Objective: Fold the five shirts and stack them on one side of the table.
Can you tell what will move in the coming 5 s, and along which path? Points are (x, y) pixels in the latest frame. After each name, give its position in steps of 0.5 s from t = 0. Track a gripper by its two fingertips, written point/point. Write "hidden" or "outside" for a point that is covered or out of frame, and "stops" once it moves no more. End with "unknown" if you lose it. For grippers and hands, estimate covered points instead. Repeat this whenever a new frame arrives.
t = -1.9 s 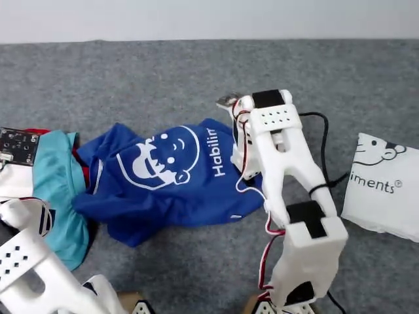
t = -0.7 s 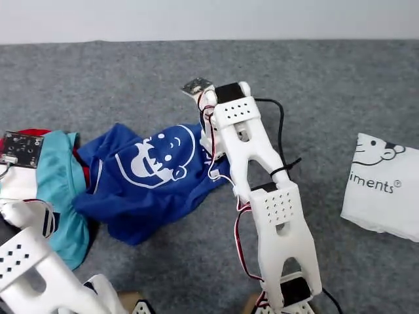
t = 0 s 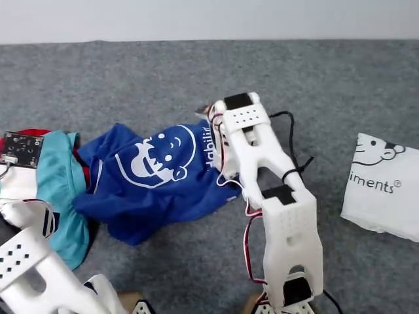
blue printed T-shirt: (160, 179) (162, 179) (175, 184) (176, 184) (176, 184) (175, 183) (175, 183) (175, 183) (174, 182) (183, 178) (185, 177)
left gripper: (35, 191)/(29, 194) (48, 209)/(41, 211) (57, 216)/(48, 216) (59, 214)/(50, 214) (61, 213)/(51, 212) (61, 213)/(51, 212) (61, 213)/(51, 212) (61, 213)/(51, 212) (61, 213)/(51, 212) (78, 207)/(66, 204) (110, 206)/(95, 197)
right gripper: (234, 185)/(248, 174) (238, 188)/(244, 182) (264, 210)/(270, 203) (248, 200)/(255, 194) (233, 185)/(243, 178) (228, 164)/(244, 155) (238, 182)/(255, 170) (247, 201)/(266, 185) (262, 184)/(270, 177) (291, 177)/(297, 171) (298, 176)/(303, 171)

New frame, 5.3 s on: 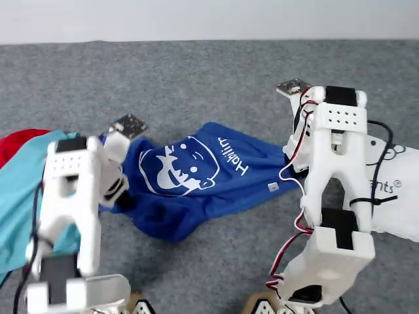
blue printed T-shirt: (185, 177) (185, 177) (184, 176) (184, 176) (184, 176) (184, 176) (184, 176) (183, 171) (184, 165) (183, 160) (174, 159)
left gripper: (130, 207)/(115, 194) (137, 211)/(120, 198) (143, 215)/(126, 201) (150, 219)/(132, 205) (149, 222)/(132, 207) (148, 225)/(132, 210) (147, 228)/(132, 212) (137, 218)/(132, 214) (113, 183)/(106, 182) (82, 146)/(70, 146) (32, 110)/(7, 109)
right gripper: (298, 176)/(303, 171) (294, 176)/(300, 171) (291, 176)/(296, 171) (287, 176)/(293, 171) (287, 176)/(293, 171) (287, 176)/(293, 171) (287, 176)/(293, 171) (289, 165)/(295, 160) (301, 152)/(308, 148) (314, 141)/(322, 137) (327, 135)/(343, 131)

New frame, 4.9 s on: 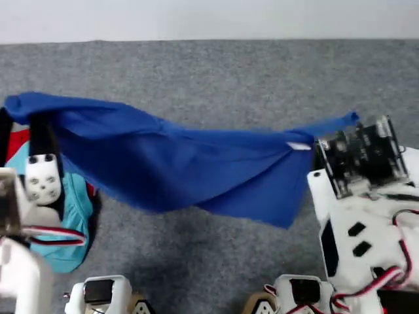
blue printed T-shirt: (175, 162) (167, 148) (158, 158) (162, 194) (174, 202) (186, 180) (197, 159) (200, 165) (200, 177) (201, 183) (208, 186)
left gripper: (38, 111)/(9, 109) (7, 105)/(0, 109) (10, 121)/(0, 125) (6, 146)/(0, 152) (31, 138)/(27, 143) (78, 105)/(73, 107) (125, 72)/(119, 71) (131, 94)/(125, 92) (130, 135)/(123, 132) (134, 195)/(128, 191) (132, 236)/(123, 229)
right gripper: (321, 138)/(336, 133) (350, 122)/(368, 120) (344, 150)/(364, 149) (350, 179)/(378, 179) (344, 169)/(370, 169) (322, 133)/(340, 131) (301, 96)/(310, 94) (289, 107)/(295, 103) (282, 130)/(288, 126) (291, 156)/(297, 151) (305, 169)/(312, 164)

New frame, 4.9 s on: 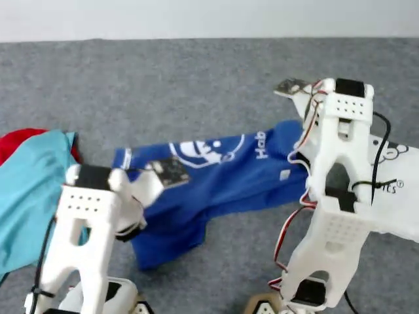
left gripper: (131, 236)/(124, 231) (134, 235)/(120, 223) (133, 204)/(113, 193) (137, 176)/(118, 167) (145, 163)/(130, 155) (143, 148)/(127, 143) (142, 146)/(127, 142) (147, 196)/(138, 191) (141, 224)/(136, 217) (146, 232)/(142, 225) (149, 234)/(145, 227)
right gripper: (304, 170)/(310, 166) (308, 164)/(321, 157) (301, 143)/(317, 136) (291, 134)/(305, 128) (288, 139)/(297, 134) (299, 139)/(308, 134) (310, 142)/(318, 137) (319, 156)/(326, 151) (323, 162)/(329, 157) stops

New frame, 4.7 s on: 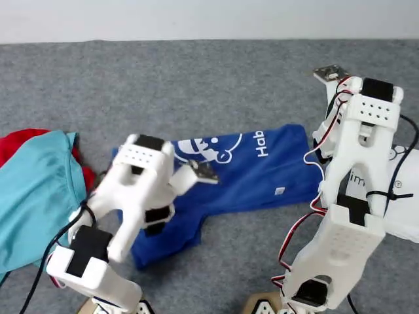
left gripper: (153, 234)/(149, 227) (147, 235)/(142, 227) (141, 235)/(136, 227) (132, 228)/(127, 221) (124, 221)/(118, 215) (126, 220)/(120, 215) (139, 234)/(132, 222) (157, 259)/(149, 239) (161, 262)/(155, 245) (162, 246)/(157, 235) (164, 233)/(160, 224)
right gripper: (323, 162)/(329, 157) (319, 162)/(325, 157) (316, 162)/(322, 157) (311, 173)/(318, 169) (307, 185)/(314, 182) (308, 166)/(315, 162) (313, 158)/(320, 154) (323, 175)/(330, 172) (332, 183)/(339, 181) (336, 183)/(343, 182) (338, 184)/(345, 183)

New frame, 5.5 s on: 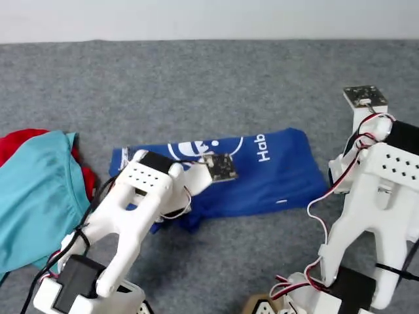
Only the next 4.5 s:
left gripper: (168, 224)/(163, 211) (163, 243)/(159, 233) (159, 253)/(156, 247) (159, 235)/(156, 228) (158, 216)/(155, 209) (159, 203)/(153, 193) (160, 191)/(150, 178) (158, 186)/(152, 175) (179, 198)/(177, 190) (190, 191)/(187, 185)

